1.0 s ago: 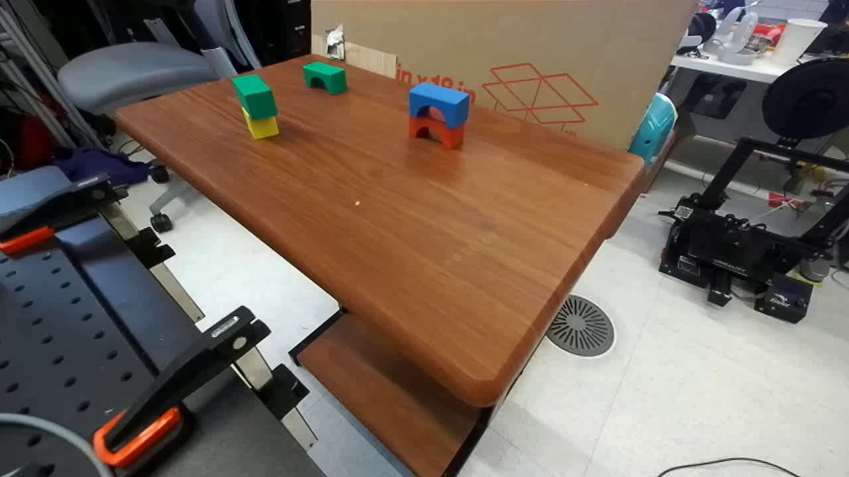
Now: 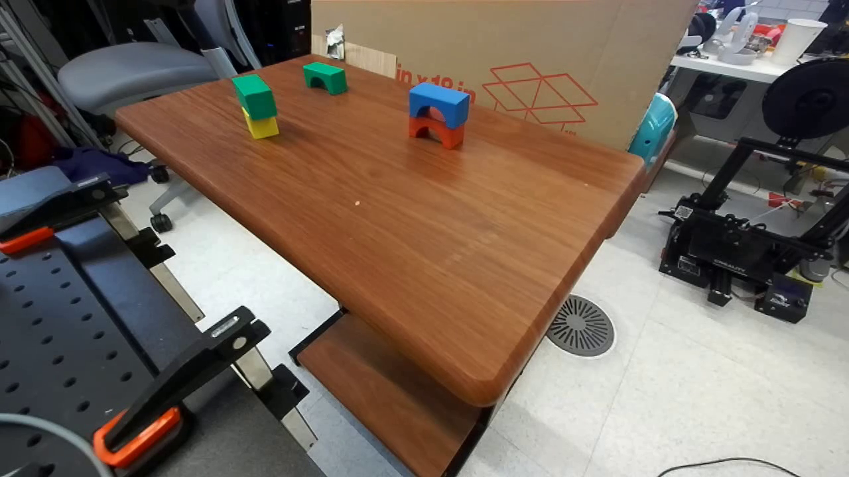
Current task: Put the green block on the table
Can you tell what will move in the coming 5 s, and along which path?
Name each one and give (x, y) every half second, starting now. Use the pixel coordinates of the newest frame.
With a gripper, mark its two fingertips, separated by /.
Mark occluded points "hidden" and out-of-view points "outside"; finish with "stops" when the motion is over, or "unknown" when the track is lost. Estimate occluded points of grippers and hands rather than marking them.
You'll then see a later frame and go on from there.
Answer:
green rectangular block: (255, 97) (255, 97) (255, 97) (255, 97) (255, 97) (255, 97) (255, 97) (254, 97) (253, 96) (269, 86) (314, 75)
gripper: outside outside outside outside (258, 41)/(219, 20) (267, 69)/(230, 46) (260, 85)/(225, 62) (261, 92)/(228, 69) (264, 102)/(241, 84) (276, 91)/(254, 75) (338, 75)/(307, 66)

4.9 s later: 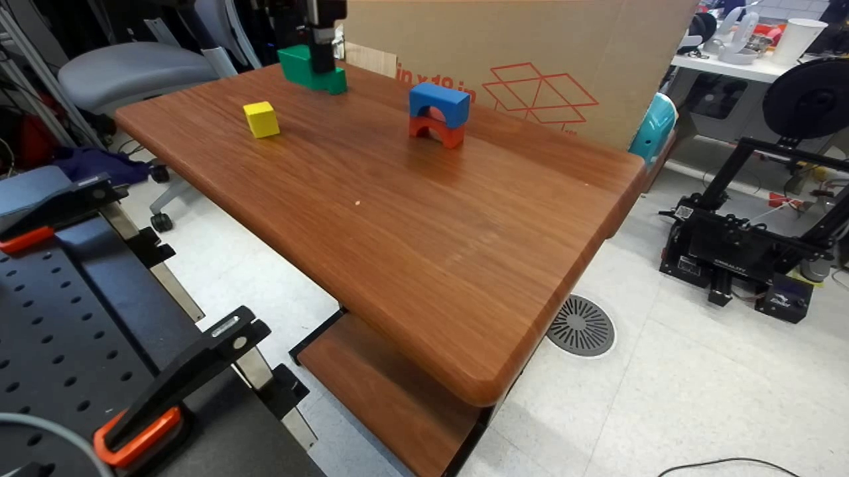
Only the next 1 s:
green rectangular block: (306, 68) (360, 122) (378, 144)
gripper: (324, 72)/(294, 61) (395, 123)/(359, 115) (398, 143)/(362, 135)

